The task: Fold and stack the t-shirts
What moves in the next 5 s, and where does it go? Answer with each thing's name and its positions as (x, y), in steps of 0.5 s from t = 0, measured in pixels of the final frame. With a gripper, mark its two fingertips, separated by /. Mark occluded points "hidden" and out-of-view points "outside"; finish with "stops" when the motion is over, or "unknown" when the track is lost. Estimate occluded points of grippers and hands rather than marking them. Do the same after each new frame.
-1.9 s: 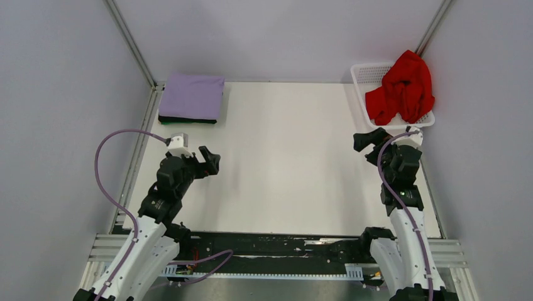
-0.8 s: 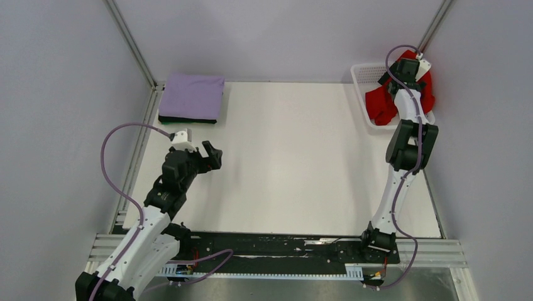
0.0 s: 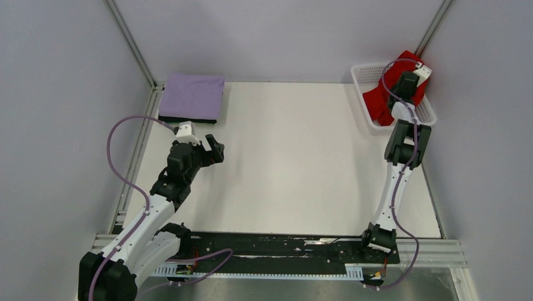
red t-shirt: (396, 89) (392, 63) (287, 88) (285, 154) (290, 168) (291, 169) (291, 165) (289, 163) (285, 157) (286, 141) (285, 144)
robot's left gripper: (201, 148)/(222, 145) (199, 150)/(220, 146) (199, 159)/(220, 155) (198, 161)/(219, 156) (203, 165)/(223, 160) (229, 170)/(246, 167) (249, 175)/(261, 174) (254, 170)/(254, 170) (239, 160)/(239, 160) (217, 131)/(217, 131) (179, 125)/(179, 125)
robot's right gripper: (403, 88)/(404, 88) (408, 48)/(408, 48) (322, 33)/(322, 32) (287, 115)/(288, 115) (316, 144)/(338, 153) (312, 159)/(333, 166) (274, 202)/(294, 197) (278, 192)/(283, 191) (313, 176)/(313, 176) (353, 119)/(354, 120) (387, 105)/(388, 105)

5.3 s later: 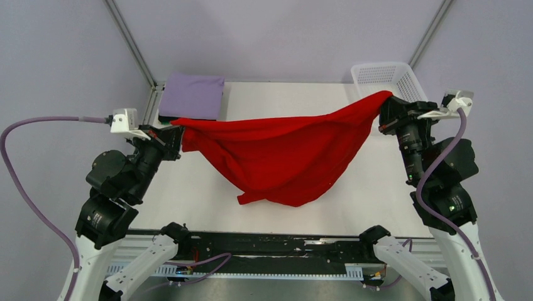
red t-shirt: (283, 154) (290, 155) (300, 158) (310, 166) (311, 175) stops
robot's left gripper: (184, 123)/(184, 123) (161, 124)/(161, 124) (175, 118)/(175, 118) (203, 146)/(225, 141) (214, 137)/(235, 131) (232, 149)/(251, 144) (238, 154)/(251, 150) (242, 153)/(250, 150) (240, 150)/(246, 148) stops
robot's right gripper: (383, 93)/(384, 93) (416, 91)/(417, 91) (420, 70)/(420, 70) (350, 92)/(366, 95) (339, 94)/(362, 103) (314, 159)/(333, 169) stops

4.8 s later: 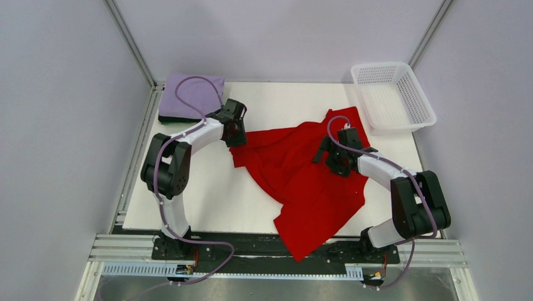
red t-shirt: (311, 174) (311, 173) (311, 172) (306, 167) (306, 161) (306, 161) (306, 161) (306, 161) (306, 161) (302, 165) (302, 167)
robot's left gripper: (238, 146)/(245, 144) (242, 148)/(245, 147) (241, 142)/(241, 142) (241, 102)/(241, 102) (227, 95)/(247, 96) (216, 117)/(237, 113) (228, 133)/(243, 129) (239, 131)/(239, 131) (241, 154)/(241, 154) (237, 196)/(242, 195) (227, 172)/(250, 167)
robot's right gripper: (313, 161)/(333, 171) (314, 160)/(333, 170) (314, 160)/(334, 169) (316, 158)/(336, 168) (317, 156)/(337, 166) (318, 157)/(339, 166) (318, 157)/(339, 166) (319, 157)/(339, 167) (319, 157)/(339, 167) (320, 158)/(340, 167) (324, 163)/(345, 173)

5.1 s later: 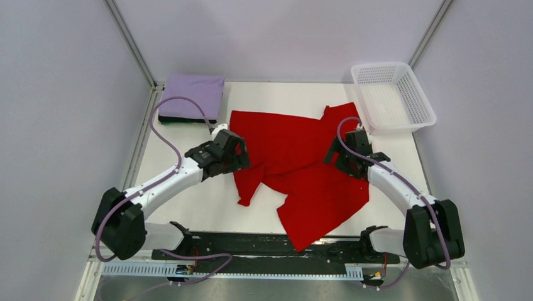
red t-shirt: (302, 167) (302, 167) (302, 168) (299, 169) (296, 168) (295, 156) (292, 150) (286, 154) stops
robot's left gripper: (225, 168)/(247, 162) (222, 158)/(241, 152) (234, 144)/(238, 143) (218, 134)/(218, 134) (208, 122)/(208, 122) (209, 105)/(209, 105) (161, 85)/(161, 85) (183, 103)/(185, 102) (182, 121)/(202, 111) (183, 172)/(203, 159) (193, 190)/(208, 180)
robot's right gripper: (325, 161)/(346, 171) (351, 171)/(369, 188) (354, 175)/(370, 190) (367, 174)/(368, 174) (372, 164)/(373, 164) (377, 143)/(377, 143) (408, 123)/(408, 123) (385, 128)/(386, 129) (373, 122)/(392, 139) (365, 147)/(382, 166) (364, 150)/(381, 168)

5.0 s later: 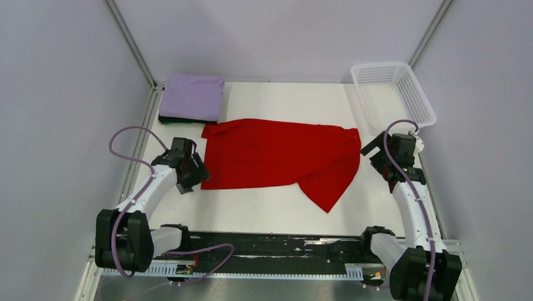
red t-shirt: (285, 157) (285, 157) (285, 157) (285, 157) (286, 156) (286, 156) (286, 156) (286, 156) (288, 153) (296, 142) (284, 127)
robot's left gripper: (193, 189)/(208, 180) (198, 190)/(208, 185) (205, 186)/(210, 183) (207, 183)/(207, 183) (203, 176)/(203, 176) (203, 178)/(203, 178) (203, 178)/(203, 178) (203, 178)/(203, 178) (203, 174)/(203, 174) (198, 123)/(198, 123) (155, 85)/(155, 85)
robot's right gripper: (364, 149)/(381, 168) (364, 150)/(381, 168) (365, 150)/(383, 168) (366, 150)/(383, 169) (338, 169)/(359, 182) (318, 202)/(337, 206) (319, 204)/(330, 206) (322, 205)/(327, 206) (325, 185)/(325, 185) (364, 115)/(364, 115) (403, 69)/(403, 69)

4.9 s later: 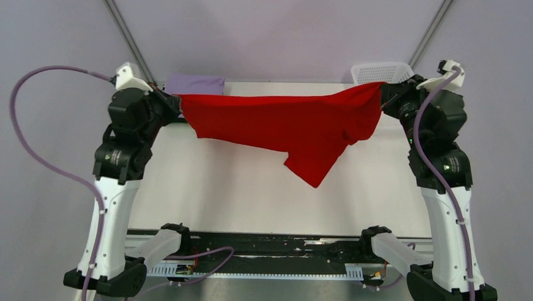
red t-shirt: (288, 125) (275, 135) (274, 166) (274, 186) (276, 182) stops
robot's left gripper: (178, 97)/(178, 97) (119, 93)/(119, 93) (142, 99)/(142, 99) (196, 131)/(196, 131) (205, 125)/(205, 125) (197, 126)/(215, 117) (219, 152)/(239, 145) (218, 164)/(238, 157) (216, 164)/(236, 157) (210, 164)/(231, 156) (206, 162)/(227, 155)
robot's right gripper: (385, 85)/(386, 85) (433, 72)/(434, 71) (428, 70)/(429, 70) (348, 112)/(349, 112) (336, 109)/(337, 109) (322, 103)/(343, 108) (303, 124)/(322, 130) (299, 124)/(317, 132) (288, 109)/(305, 116) (287, 103)/(305, 110) (285, 114)/(304, 120)

